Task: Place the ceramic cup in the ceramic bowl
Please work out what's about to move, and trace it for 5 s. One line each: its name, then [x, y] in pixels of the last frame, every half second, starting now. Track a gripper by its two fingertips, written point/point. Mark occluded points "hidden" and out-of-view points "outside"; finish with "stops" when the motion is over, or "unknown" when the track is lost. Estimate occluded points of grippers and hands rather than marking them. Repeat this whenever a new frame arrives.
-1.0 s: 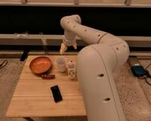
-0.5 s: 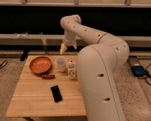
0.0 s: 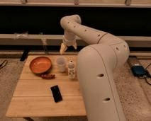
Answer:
translucent white cup: [61, 64] [61, 64] [61, 64] [61, 64] [61, 64] [61, 64] [61, 64] [61, 64] [60, 64] [54, 62] [45, 61]
robot's right gripper: [61, 55]/[73, 50] [61, 55]/[73, 50] [61, 55]/[73, 50] [61, 55]/[73, 50] [58, 58]/[69, 51] [57, 63]/[68, 55] [59, 65]/[69, 58] [60, 66]/[69, 60] [61, 63]/[64, 61] [57, 59]/[57, 59] [47, 58]/[47, 57]

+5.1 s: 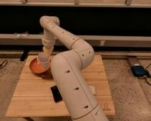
translucent white cup: [44, 60] [44, 60] [43, 60] [41, 58] [38, 54] [37, 56] [36, 59] [37, 61] [38, 63] [38, 63] [39, 64]
robot's right gripper: [47, 58]/[47, 57] [47, 58]/[47, 57] [47, 58]/[48, 57] [43, 55]/[43, 55] [41, 51]/[42, 51] [39, 54]/[39, 53] [37, 57]/[38, 56] [38, 59]/[39, 58] [38, 61]/[41, 58] [37, 64]/[44, 57] [37, 65]/[44, 57]

